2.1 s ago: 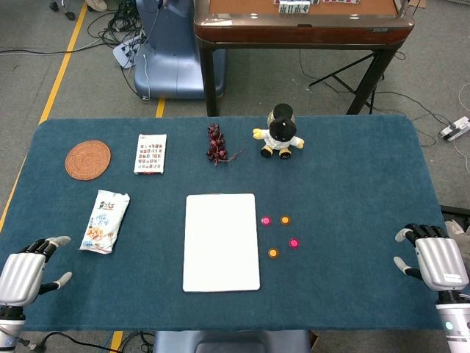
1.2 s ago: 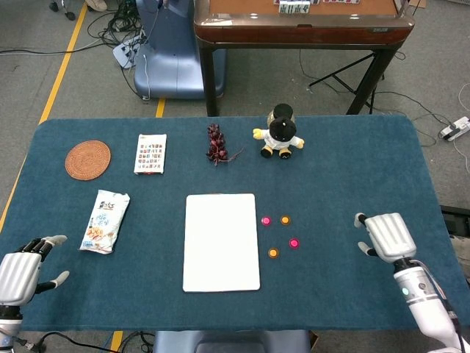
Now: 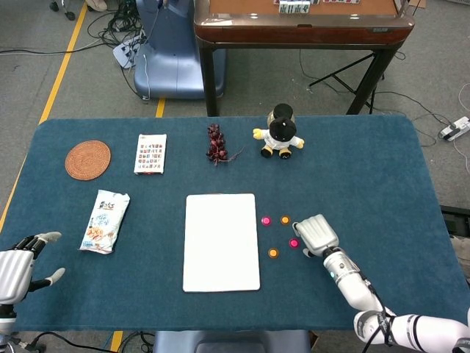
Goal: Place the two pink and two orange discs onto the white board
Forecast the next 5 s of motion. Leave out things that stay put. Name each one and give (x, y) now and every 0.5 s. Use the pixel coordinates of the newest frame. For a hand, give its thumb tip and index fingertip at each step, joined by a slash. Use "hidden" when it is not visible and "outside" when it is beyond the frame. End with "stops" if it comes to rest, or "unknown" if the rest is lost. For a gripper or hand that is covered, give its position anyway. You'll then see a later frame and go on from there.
pink disc: (294, 243) (294, 243) (294, 243) (293, 241) (292, 242) (285, 243) (260, 246) (238, 253) stops
right robot hand: (304, 250)/(298, 235) (296, 249)/(291, 235) (295, 249)/(289, 236) (296, 247)/(291, 236) (295, 247)/(290, 237) (287, 248)/(282, 238) (262, 252)/(257, 240) (240, 258)/(234, 247) (240, 258)/(225, 240) (260, 240)/(247, 218) (269, 229)/(259, 206)

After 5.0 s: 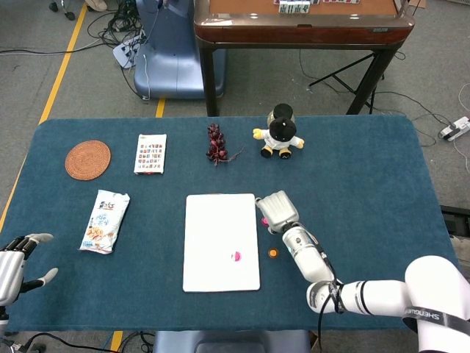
pink disc: (266, 221) (266, 221) (266, 221) (266, 220) (264, 221) (258, 224) (243, 232) (236, 235) stops
left robot hand: (57, 269)/(52, 237) (56, 268)/(51, 236) (55, 269)/(50, 236) (56, 269)/(50, 237) (56, 270)/(51, 237) (56, 270)/(52, 237) (51, 275)/(46, 242) (45, 274)/(39, 240) stops
right robot hand: (269, 229)/(259, 206) (271, 227)/(263, 209) (269, 228)/(264, 214) (268, 227)/(263, 215) (266, 226)/(262, 215) (260, 230)/(255, 219) (246, 237)/(241, 226) (239, 240)/(233, 229) (242, 239)/(230, 219) (270, 252)/(258, 232) (292, 260)/(278, 240)

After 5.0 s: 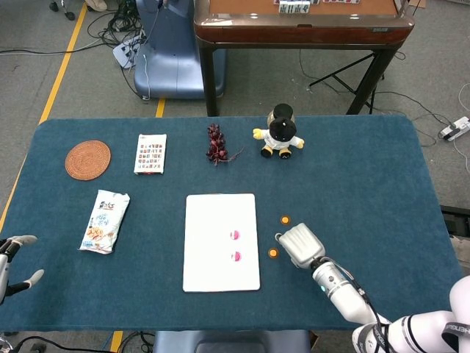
orange disc: (273, 253) (273, 253) (273, 253) (273, 253) (273, 252) (268, 249) (247, 241) (226, 241) (215, 246) (210, 254) (210, 256)
left robot hand: (43, 271)/(37, 238) (41, 270)/(34, 238) (41, 270)/(34, 238) (42, 271)/(35, 239) (43, 271)/(36, 239) (44, 271)/(38, 240) (44, 271)/(38, 241) (44, 272)/(38, 247) (48, 277)/(43, 251) stops
right robot hand: (292, 260)/(278, 240) (286, 262)/(273, 243) (282, 261)/(269, 244) (279, 260)/(269, 245) (277, 259)/(269, 245) (271, 255)/(264, 243) (250, 247)/(242, 235) (229, 247)/(221, 235) (218, 252)/(209, 240) (213, 258)/(203, 246) (221, 254)/(204, 236)

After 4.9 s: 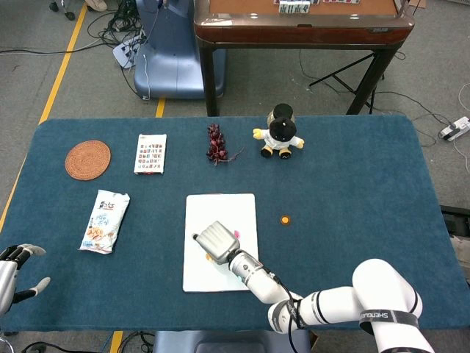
orange disc: (285, 220) (285, 220) hidden (285, 220) (285, 220) (285, 220) (285, 220) (285, 220) (281, 219) (257, 216) (230, 224)
right robot hand: (214, 258)/(197, 240) (247, 239)/(232, 216) (275, 229)/(264, 206) (291, 225)/(282, 204) (292, 228)/(284, 210) (288, 227)/(282, 213) (287, 227)/(282, 214) (287, 226)/(283, 214) (283, 225)/(279, 213) (259, 222)/(254, 210) (233, 229)/(227, 218)

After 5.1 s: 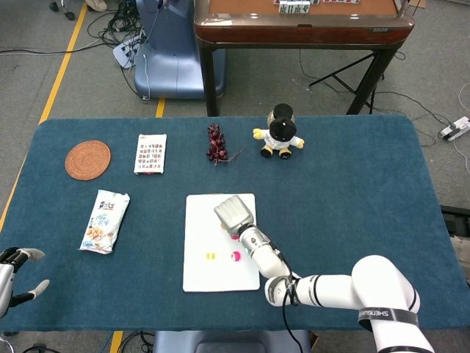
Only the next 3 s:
orange disc: (225, 225) (213, 231) (206, 232) stops
left robot hand: (48, 281)/(43, 256) (49, 281)/(44, 256) (48, 280)/(43, 256) (49, 280)/(43, 256) (53, 278)/(48, 254) (63, 278)/(59, 248) (70, 280)/(68, 244)
right robot hand: (228, 230)/(221, 219) (216, 236)/(209, 225) (210, 238)/(203, 227) (211, 236)/(197, 218) (245, 230)/(230, 207) (311, 228)/(301, 206) (363, 240)/(363, 223)

